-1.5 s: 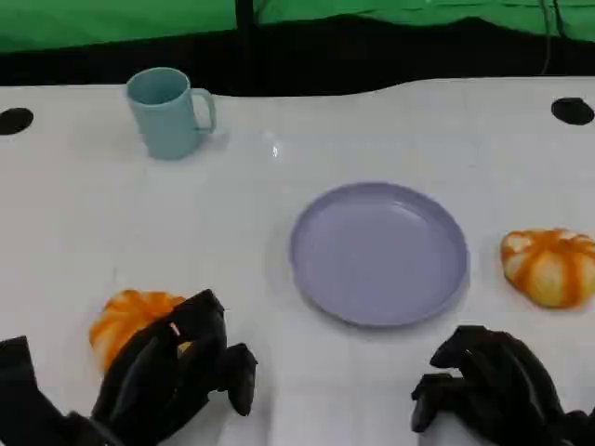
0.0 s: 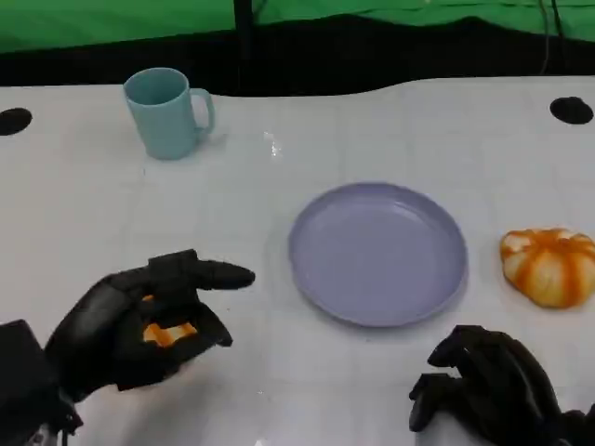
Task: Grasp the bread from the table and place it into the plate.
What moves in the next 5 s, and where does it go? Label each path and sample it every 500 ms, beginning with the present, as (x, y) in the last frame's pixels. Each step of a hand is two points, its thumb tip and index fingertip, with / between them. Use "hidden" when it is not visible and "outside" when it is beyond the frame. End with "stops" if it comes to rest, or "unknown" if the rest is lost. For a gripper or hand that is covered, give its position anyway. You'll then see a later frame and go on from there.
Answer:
orange striped bread bun: (147, 333) (147, 333) (147, 333) (147, 333) (149, 327) (163, 303) (191, 267) (219, 230) (274, 195) (342, 188) (377, 210)
left robot hand: (228, 342)/(252, 277) (178, 367)/(205, 250) (162, 373)/(184, 266) (160, 366)/(176, 288) (161, 355)/(172, 297) (175, 333)/(178, 277) (204, 302)/(204, 244) (232, 271)/(230, 212) (273, 240)/(279, 189) (326, 233)/(345, 189) (358, 247)/(384, 207)

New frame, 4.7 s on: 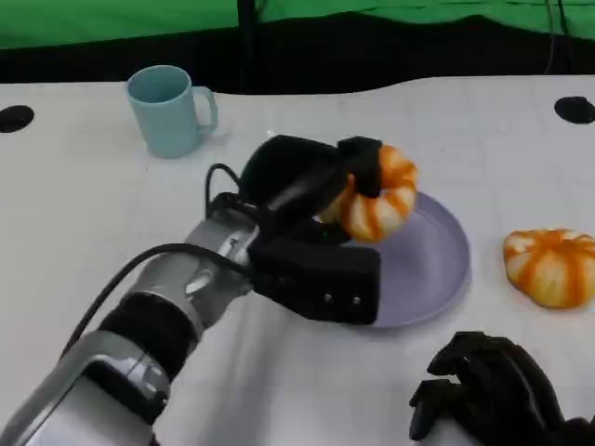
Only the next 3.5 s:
orange striped bread bun: (367, 192) (383, 222) (395, 265) (393, 273) stops
left robot hand: (348, 236)/(371, 193) (364, 255)/(393, 216) (363, 257)/(394, 193) (363, 246)/(393, 177) (340, 269)/(368, 190) (305, 309)/(316, 265) (264, 378)/(248, 330) (253, 402)/(229, 344)

